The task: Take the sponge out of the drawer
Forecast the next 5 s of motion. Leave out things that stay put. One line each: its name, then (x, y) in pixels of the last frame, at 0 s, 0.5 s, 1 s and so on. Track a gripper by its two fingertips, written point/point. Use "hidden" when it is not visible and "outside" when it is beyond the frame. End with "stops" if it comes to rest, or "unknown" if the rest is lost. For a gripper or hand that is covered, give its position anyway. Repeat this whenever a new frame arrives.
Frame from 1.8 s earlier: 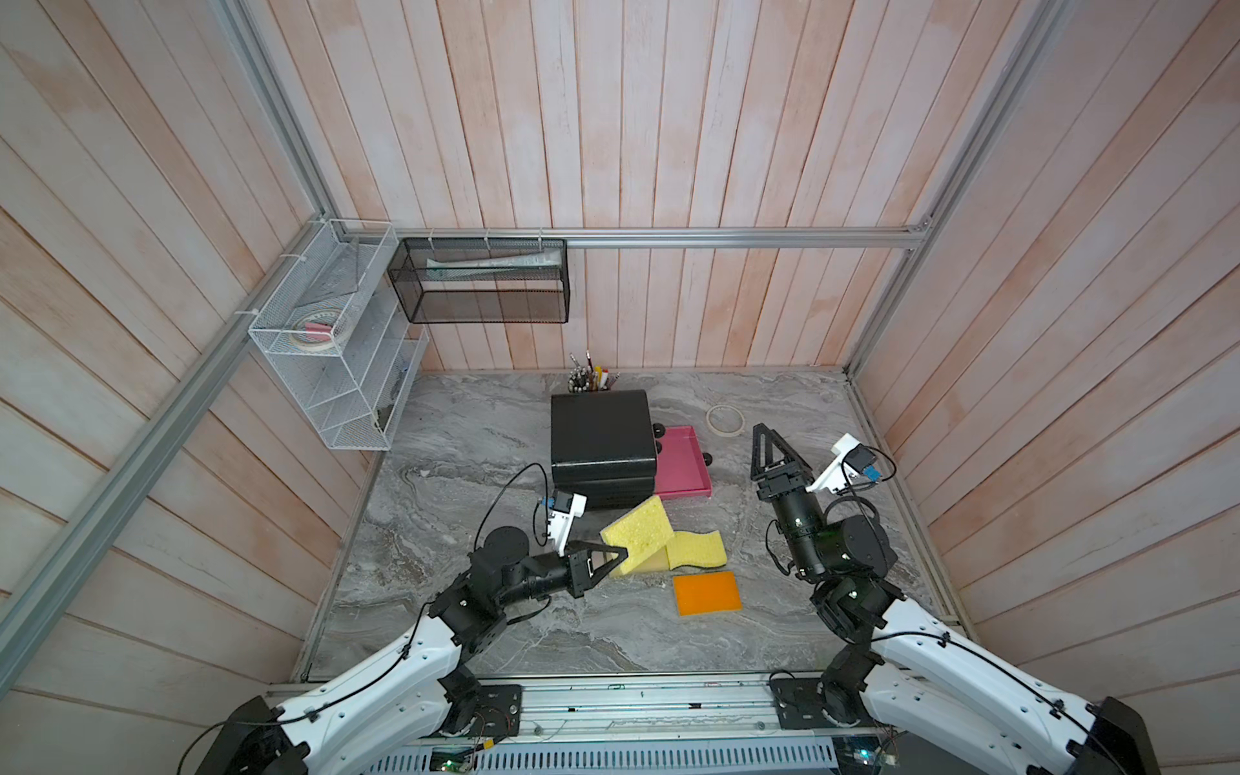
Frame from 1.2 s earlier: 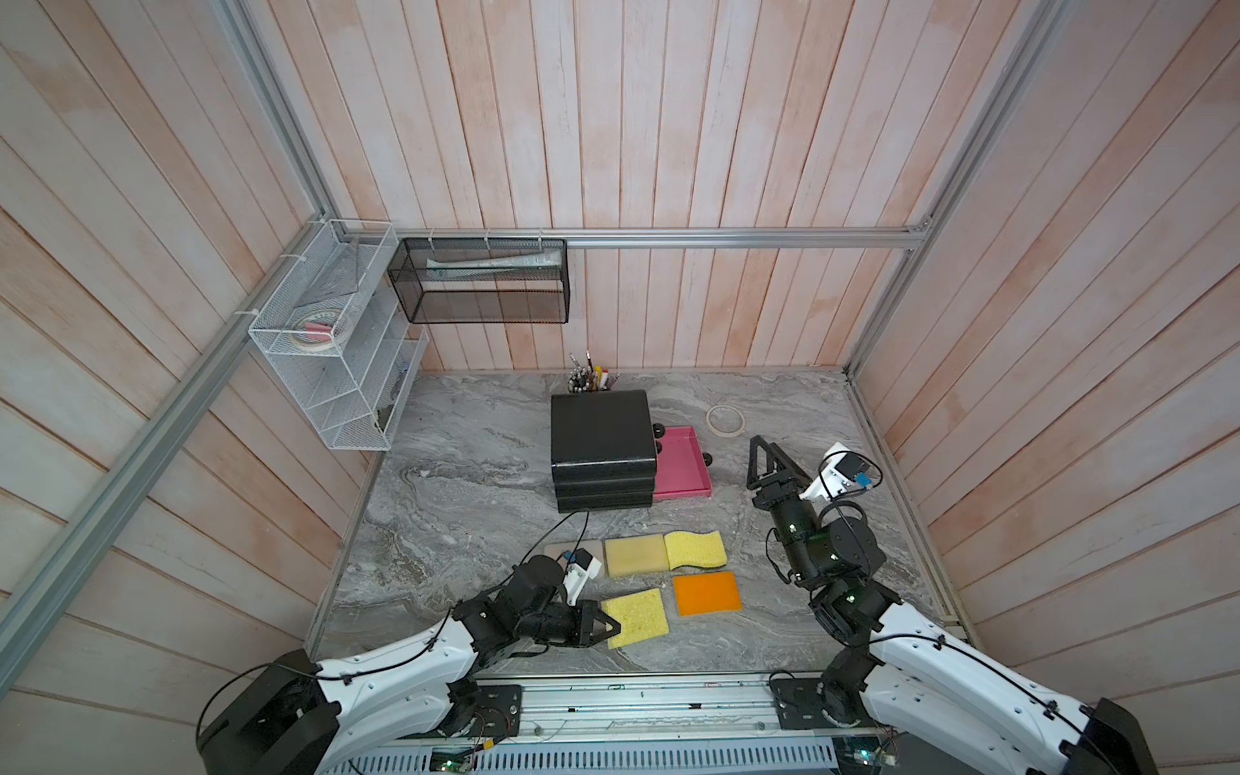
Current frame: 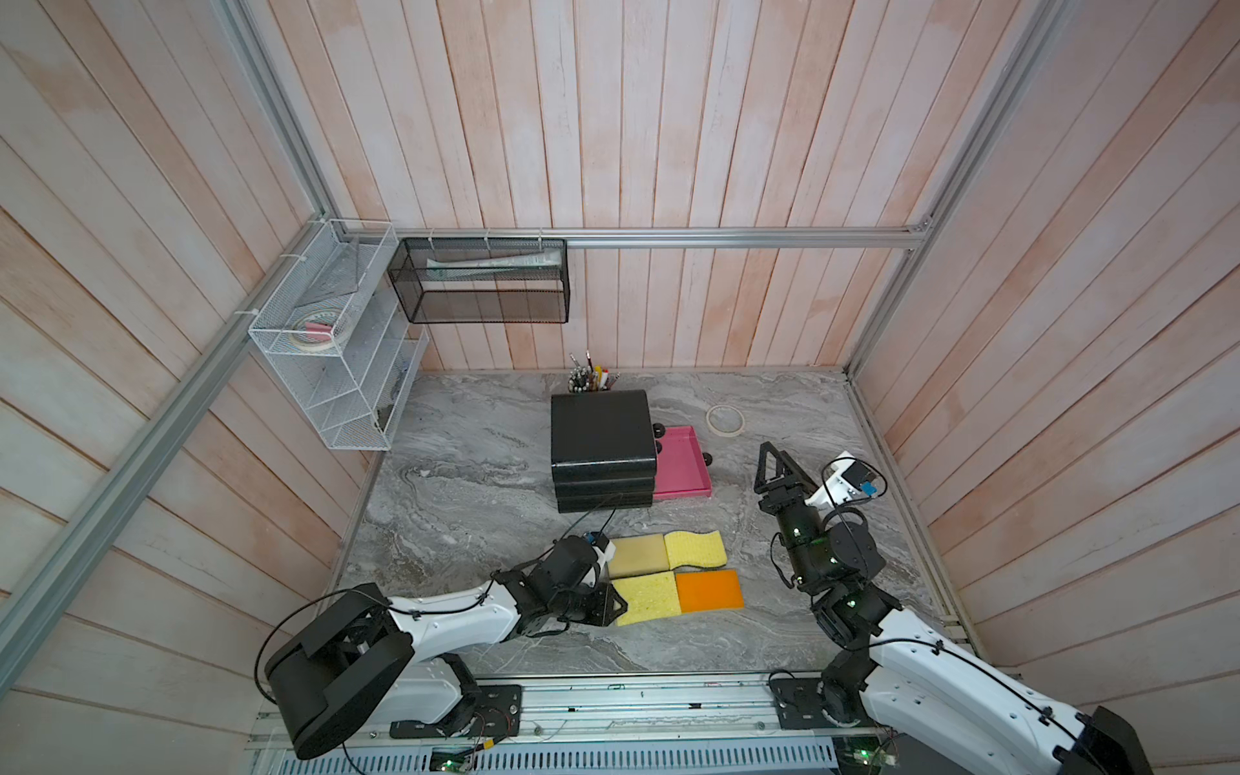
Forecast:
green and yellow sponge: hidden hidden hidden hidden hidden hidden hidden (657, 477) (690, 445) (675, 432) (645, 428)
robot's left gripper: (618, 608)/(626, 609) (611, 602)/(624, 605) (607, 598)/(623, 601) (598, 559)/(617, 563) (567, 487)/(593, 491) (551, 457)/(578, 456) (558, 452)/(582, 451) (557, 450)/(581, 449) (551, 452)/(582, 454) (597, 468)/(629, 484) (606, 456)/(638, 472)
robot's right gripper: (766, 444)/(780, 453) (765, 445)/(779, 454) (765, 445)/(780, 455) (717, 422)/(740, 431) (658, 453)/(678, 455) (654, 466)/(671, 467) (643, 469)/(658, 469) (649, 468)/(650, 468) (708, 453)/(709, 453) (686, 431)/(686, 431) (653, 441)/(653, 442)

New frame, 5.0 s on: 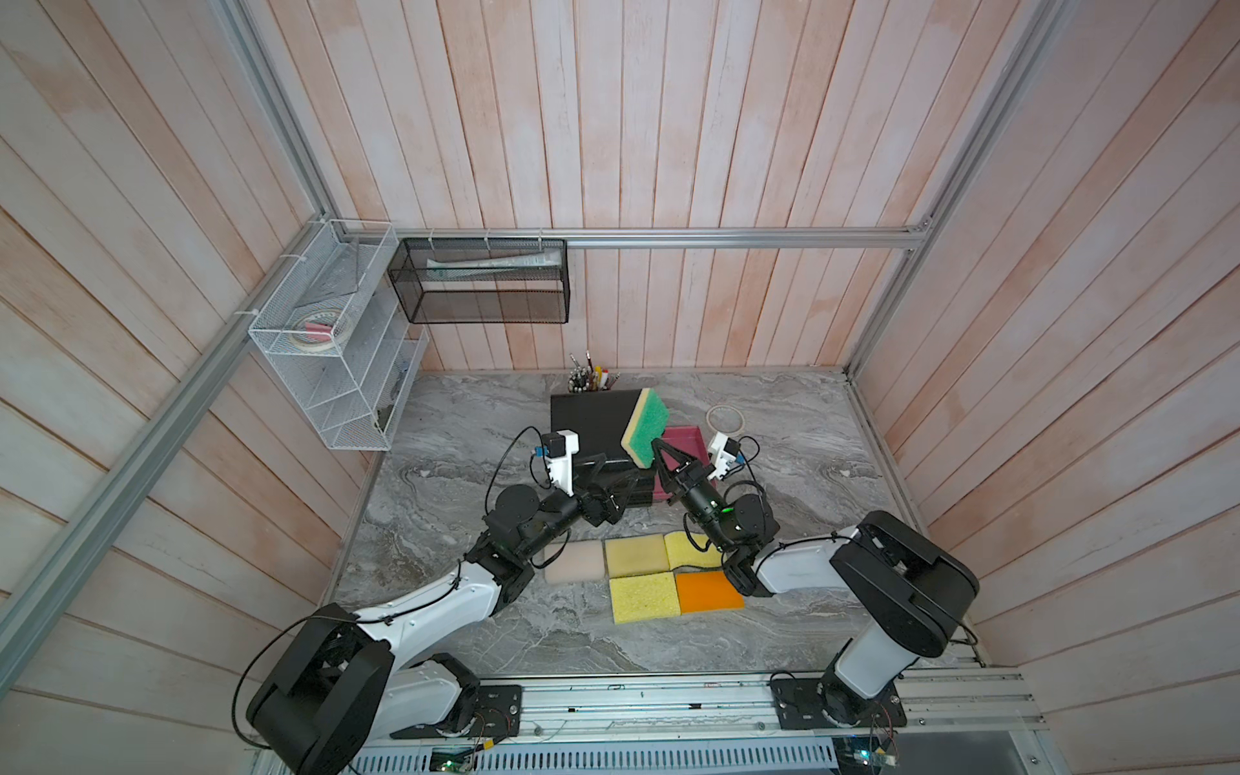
green and yellow sponge: (645, 428) (637, 425) (630, 422) (618, 442) (607, 502) (596, 561) (584, 597) (572, 598) (563, 602) (568, 620) (570, 618)
robot's left gripper: (606, 456)/(638, 472) (619, 450)/(637, 458) (627, 448)/(628, 449) (610, 455)/(610, 455) (590, 532)/(591, 533) (585, 597)/(586, 597) (574, 610)/(575, 609) (568, 602)/(569, 602) (558, 617)/(559, 617) (555, 633)/(556, 633) (545, 635)/(548, 634)
robot's right gripper: (653, 441)/(653, 442) (644, 443)/(644, 443) (642, 441)/(641, 441) (683, 423)/(684, 430) (692, 432)/(707, 438) (706, 436)/(721, 442) (706, 439)/(720, 446) (704, 441)/(717, 448) (705, 444)/(717, 451) stops

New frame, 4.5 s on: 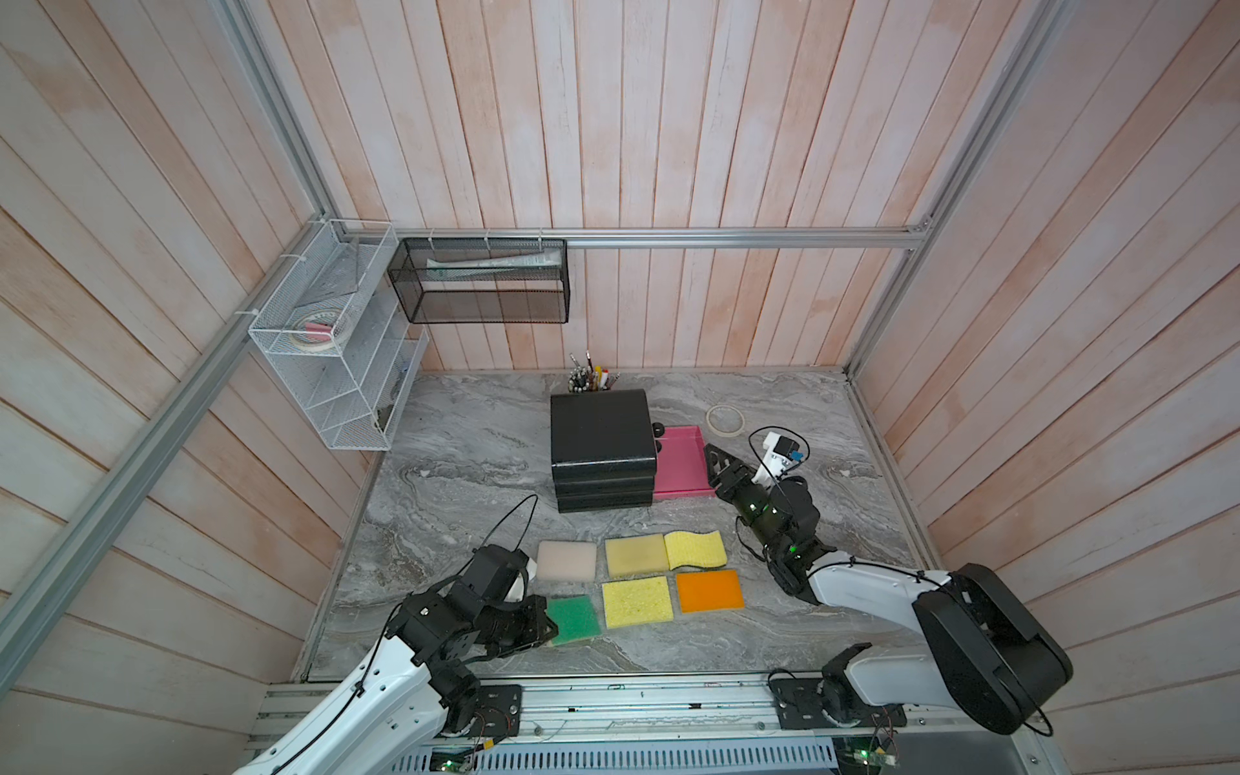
robot's left gripper: (555, 633)/(556, 633) (545, 635)/(548, 634) (542, 632)/(546, 631) (544, 620)/(552, 618) (536, 616)/(555, 612) (508, 574)/(558, 559) (483, 573)/(533, 556) (485, 594)/(534, 577) (498, 583)/(547, 569) (494, 568)/(543, 551) (479, 474)/(524, 453)
robot's right gripper: (707, 446)/(720, 454) (712, 449)/(723, 457) (711, 451)/(720, 460) (714, 452)/(722, 460) (717, 452)/(725, 460) (717, 452)/(725, 460) (721, 452)/(729, 460) (721, 453)/(730, 461) (734, 458)/(745, 469) (729, 447)/(742, 457) (711, 462)/(724, 471)

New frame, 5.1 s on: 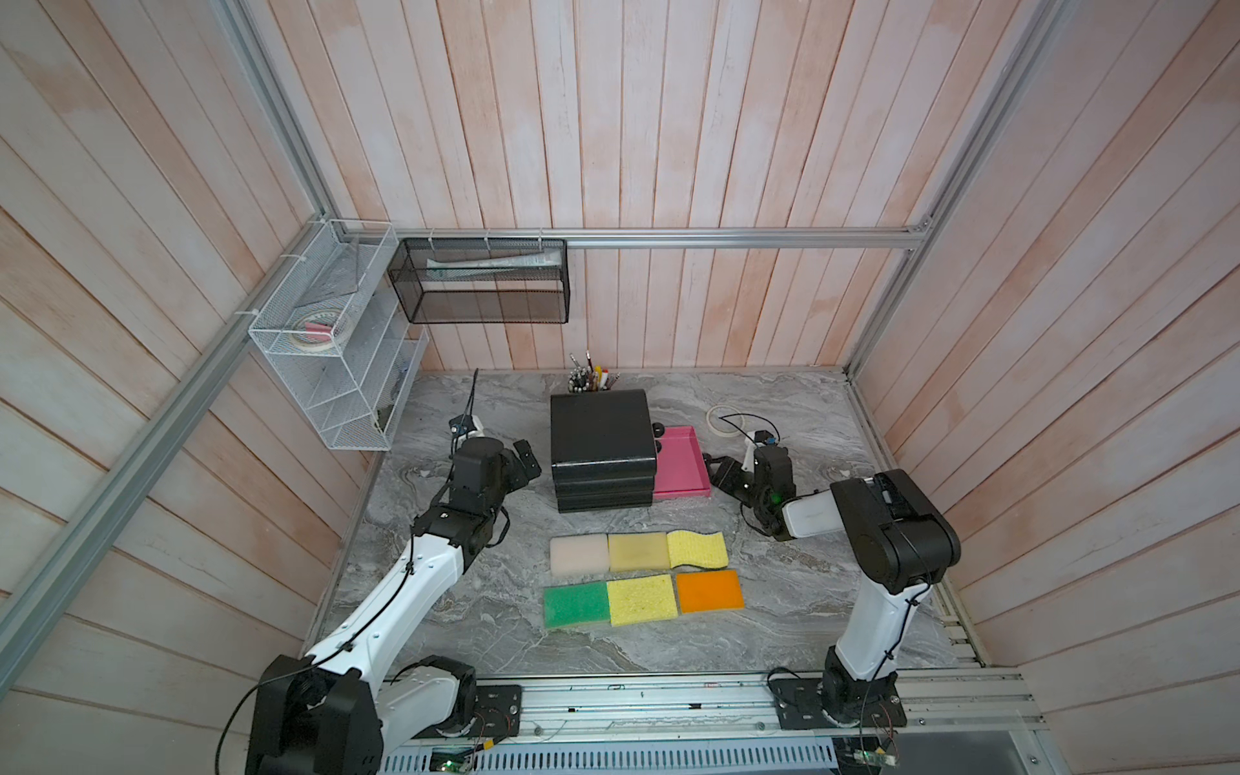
pink drawer: (670, 463) (641, 465) hidden hidden hidden hidden hidden hidden hidden hidden hidden
robot's left gripper: (483, 465)/(527, 445) (502, 451)/(543, 435) (517, 446)/(556, 435) (524, 464)/(561, 455) (527, 467)/(564, 459) (465, 478)/(512, 468) (440, 494)/(489, 483) (443, 474)/(491, 467) stops
robot's right gripper: (705, 463)/(719, 471) (677, 458)/(692, 464) (660, 466)/(674, 471) (661, 472)/(676, 476) (663, 483)/(680, 486) (732, 448)/(765, 456) (816, 470)/(865, 493) (816, 492)/(867, 511) (801, 492)/(852, 502) (813, 461)/(863, 476) (801, 466)/(850, 475)

